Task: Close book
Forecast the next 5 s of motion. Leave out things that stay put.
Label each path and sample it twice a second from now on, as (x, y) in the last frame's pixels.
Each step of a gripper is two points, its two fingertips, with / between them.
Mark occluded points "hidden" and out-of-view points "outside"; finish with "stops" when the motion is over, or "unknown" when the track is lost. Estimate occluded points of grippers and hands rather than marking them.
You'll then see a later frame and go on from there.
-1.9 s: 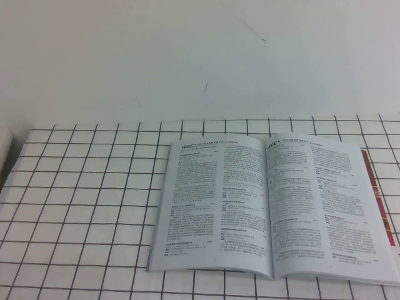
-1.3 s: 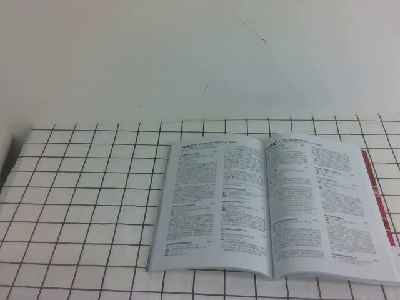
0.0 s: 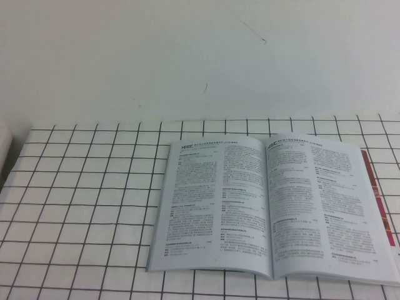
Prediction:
left gripper: outside outside outside outside outside (16, 185)/(14, 180) (65, 192)/(63, 184) (120, 200)/(118, 192) (140, 212)/(139, 204) (156, 212)/(155, 204) (169, 205)/(168, 196)
right gripper: outside outside outside outside outside outside (361, 196)/(360, 186) (323, 199)/(321, 190) (288, 217)/(285, 209) (283, 228)/(278, 220) (283, 229)/(278, 221)

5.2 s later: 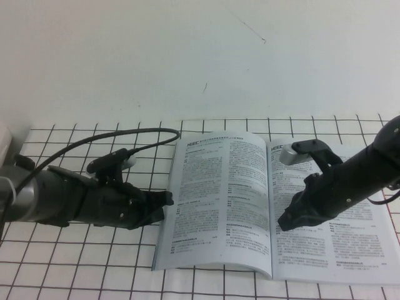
white catalog book: (274, 208) (275, 204) (275, 200) (281, 196) (277, 199) (276, 199) (276, 199) (275, 200) (275, 201) (278, 199) (302, 197)
left gripper: (173, 202)/(171, 194) (202, 189)/(201, 181) (243, 173)/(242, 164) (300, 208)/(301, 198) (258, 201)/(260, 184) (282, 218)/(287, 199) (276, 216)/(282, 196) (239, 200)/(244, 180) (194, 180)/(198, 160) (177, 170)/(179, 155) (209, 163)/(209, 155)
right gripper: (283, 229)/(278, 221) (293, 201)/(289, 193) (308, 163)/(304, 155) (312, 120)/(309, 109) (311, 126)/(308, 116) (287, 111)/(284, 101) (295, 93)/(293, 84) (297, 126)/(293, 115) (298, 170)/(291, 158) (296, 200)/(287, 187) (313, 173)/(305, 161)

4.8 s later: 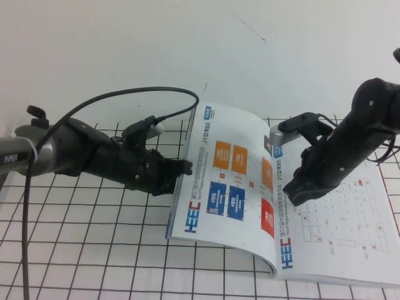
white catalog book: (283, 195) (331, 200) (333, 205) (335, 209) (336, 214) stops
left gripper: (191, 172)/(191, 164) (236, 149)/(237, 141) outside outside outside outside (14, 292)/(11, 283) outside outside outside outside
right gripper: (292, 204)/(284, 190) (344, 127)/(338, 118) outside outside outside outside outside outside outside outside outside

